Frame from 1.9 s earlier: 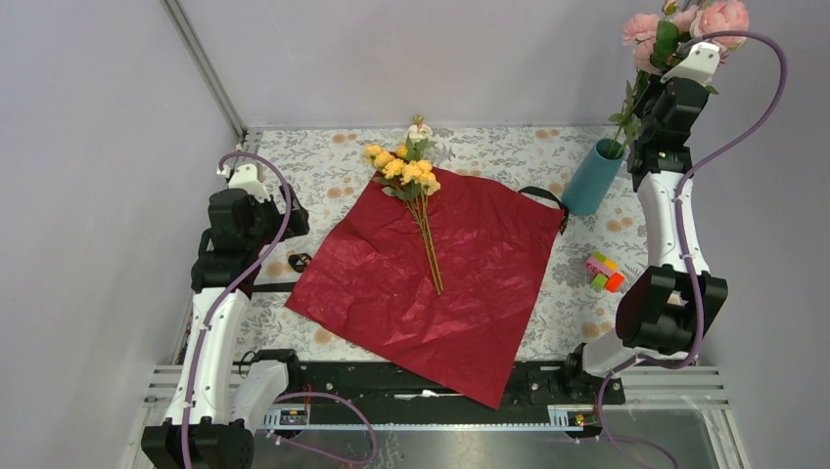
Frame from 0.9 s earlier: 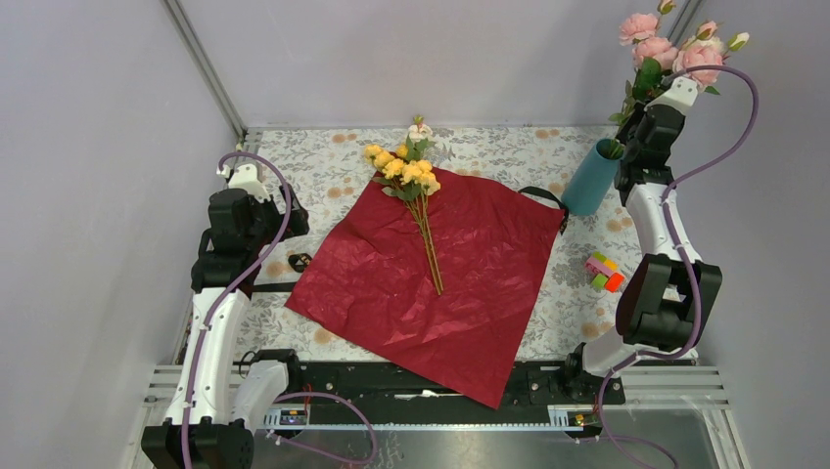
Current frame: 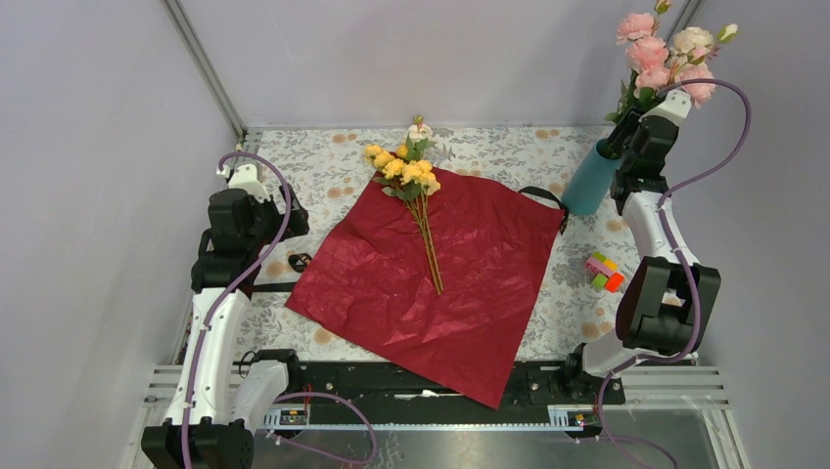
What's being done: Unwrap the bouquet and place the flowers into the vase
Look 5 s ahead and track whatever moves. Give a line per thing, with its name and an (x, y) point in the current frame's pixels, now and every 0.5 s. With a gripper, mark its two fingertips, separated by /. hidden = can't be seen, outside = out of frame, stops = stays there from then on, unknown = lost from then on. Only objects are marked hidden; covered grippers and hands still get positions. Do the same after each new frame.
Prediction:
robot's left gripper: (267, 220)/(305, 212) (267, 220)/(305, 212) (267, 220)/(305, 212) (295, 227)/(329, 218) (377, 263)/(406, 257) (422, 278)/(440, 273) (428, 284)/(441, 280) (437, 282)/(445, 279) (439, 283)/(444, 281) (439, 285)/(440, 284) (431, 283)/(432, 282)
robot's right gripper: (621, 125)/(639, 132) (614, 128)/(648, 143) (621, 140)/(656, 159) (595, 171)/(623, 190) (532, 211)/(557, 225) (530, 220)/(555, 233) stops

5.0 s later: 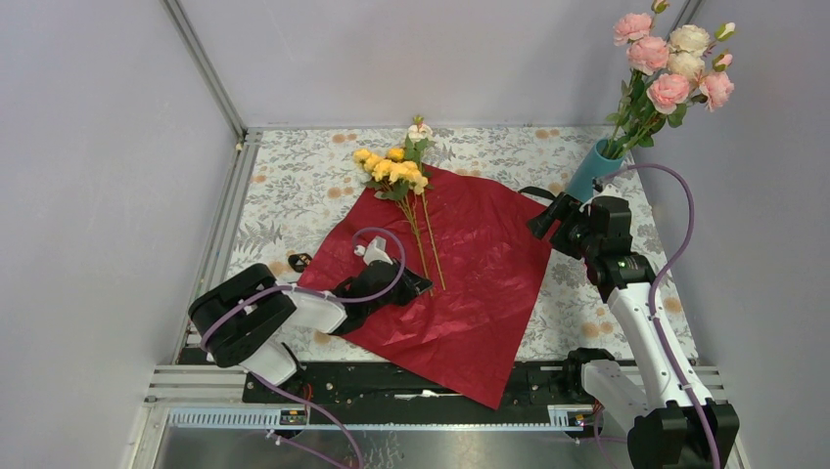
yellow flower bunch: (397, 190) (411, 171) (439, 137) (460, 134) (472, 132) (484, 131) (499, 127) (527, 123) (556, 91) (628, 54) (636, 50)
robot's left gripper: (431, 283)/(432, 282) (437, 271)/(437, 271) (445, 274)/(446, 275) (454, 292)/(455, 293) (456, 297)/(457, 297) (456, 298)/(456, 298) (443, 288)/(457, 304) (362, 224)/(393, 231) (282, 213)/(318, 207) (275, 218)/(312, 211) (273, 218)/(311, 211)
robot's right gripper: (528, 222)/(552, 235) (506, 218)/(528, 226) (465, 221)/(479, 223) (457, 216)/(466, 214) (461, 204)/(468, 203) (467, 196)/(467, 196) (478, 196)/(478, 196) (516, 196)/(516, 196) (555, 159)/(555, 159) (606, 93)/(606, 93) (646, 55)/(646, 55)

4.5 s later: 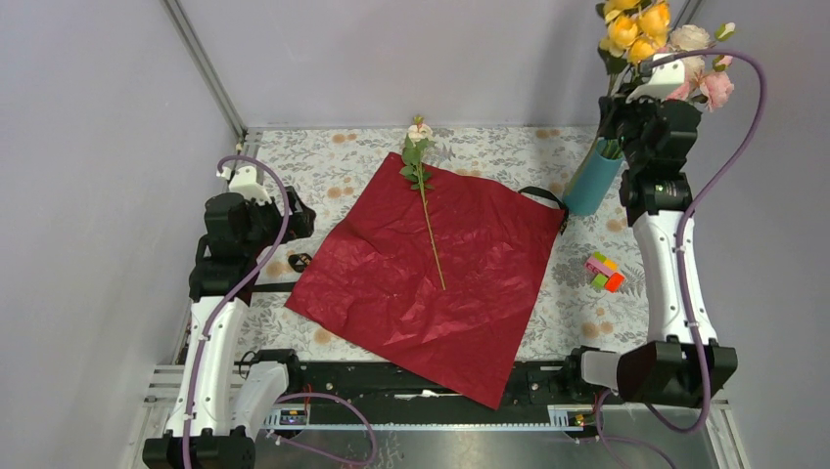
yellow flower bunch: (628, 54) (635, 50) (643, 46) (651, 42) (638, 53) (625, 64) (613, 72) (606, 73) (599, 74) stops
robot's left gripper: (275, 218)/(313, 211) (273, 218)/(311, 211) (273, 219)/(310, 211) (275, 220)/(312, 212) (277, 219)/(313, 211) (280, 220)/(315, 212) (280, 220)/(315, 212) (279, 220)/(315, 213) (280, 222)/(315, 214) (304, 231)/(336, 222) (378, 254)/(409, 252)
robot's right gripper: (603, 97)/(603, 97) (646, 56)/(646, 56) (647, 58)/(647, 58) (638, 63)/(638, 63) (613, 106)/(613, 106) (608, 113)/(609, 113) (599, 123)/(609, 122) (592, 126)/(616, 125) (594, 128)/(625, 129) (594, 165)/(621, 175) (575, 213)/(595, 227)

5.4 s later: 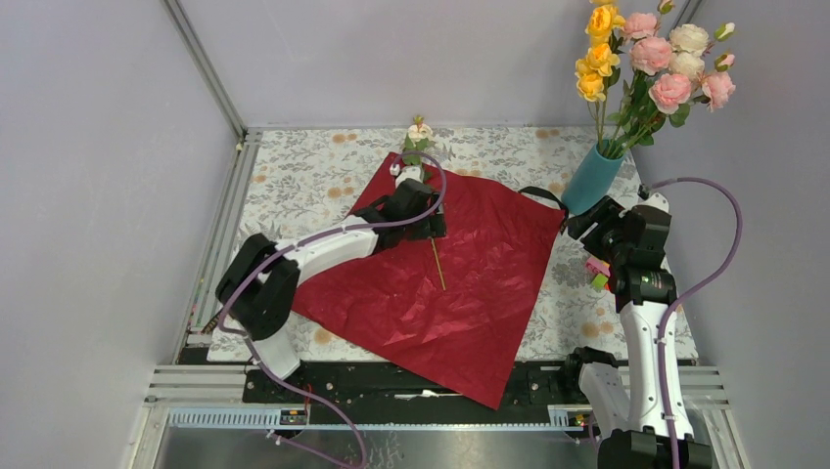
cream rose stem: (423, 184) (423, 184) (423, 184) (423, 184) (428, 182) (436, 181) (451, 192) (451, 212) stops
robot's left gripper: (414, 230)/(443, 226) (420, 232)/(438, 231) (424, 237)/(436, 236) (429, 237)/(432, 237) (423, 240)/(424, 240) (427, 224)/(428, 224) (427, 235)/(428, 235) (426, 265)/(426, 264) (429, 259)/(430, 258) stops
robot's right gripper: (569, 220)/(589, 233) (567, 220)/(586, 233) (564, 221)/(583, 233) (564, 221)/(583, 233) (563, 221)/(582, 233) (553, 218)/(571, 229) (513, 220)/(528, 228) (486, 236)/(501, 245) (456, 224)/(469, 234) (446, 219)/(458, 229) (442, 214)/(449, 221)

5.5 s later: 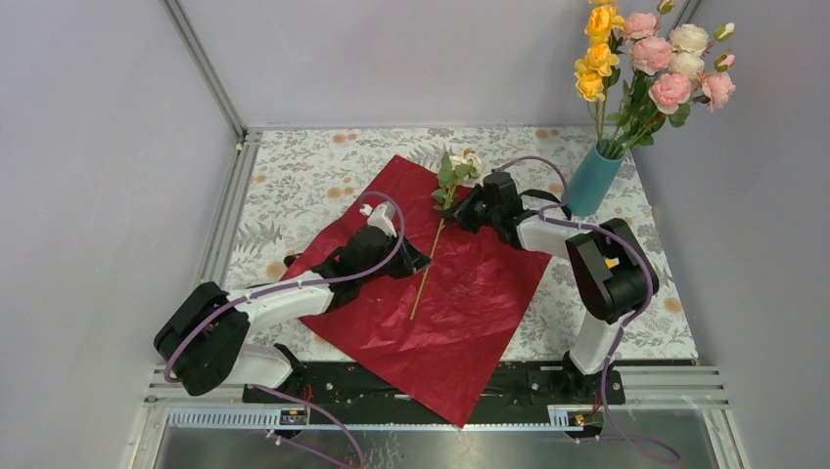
cream rose stem: (447, 207) (458, 186) (497, 147) (565, 89) (632, 49) (659, 25) (647, 28) (627, 40) (623, 56) (627, 68) (630, 79)
robot's left gripper: (430, 260)/(431, 260) (424, 255)/(444, 253) (410, 234)/(437, 240) (330, 203)/(361, 202) (302, 199)/(338, 197) (292, 202)/(328, 198) stops
robot's right gripper: (442, 215)/(442, 215) (448, 200)/(448, 200) (484, 175)/(484, 175) (560, 124)/(560, 124) (628, 56)/(628, 56) (655, 12)/(655, 12) (644, 14)/(644, 14) (620, 66)/(620, 66) (614, 86)/(614, 86) (610, 106)/(610, 106) (611, 122)/(611, 122)

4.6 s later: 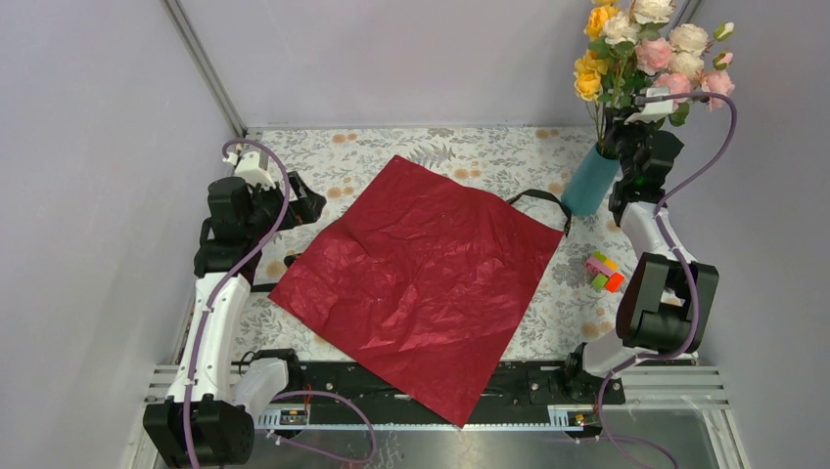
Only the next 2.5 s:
cream rose stem: (628, 70) (630, 80) (612, 91) (601, 91) stops
robot's left gripper: (289, 205)/(323, 198) (291, 205)/(325, 198) (291, 204)/(325, 197) (291, 204)/(324, 197) (276, 206)/(311, 196) (227, 192)/(270, 176)
robot's right gripper: (610, 108)/(610, 108) (612, 123)/(612, 123) (603, 128)/(617, 129) (596, 130)/(627, 130) (591, 144)/(630, 149) (598, 164)/(635, 179)

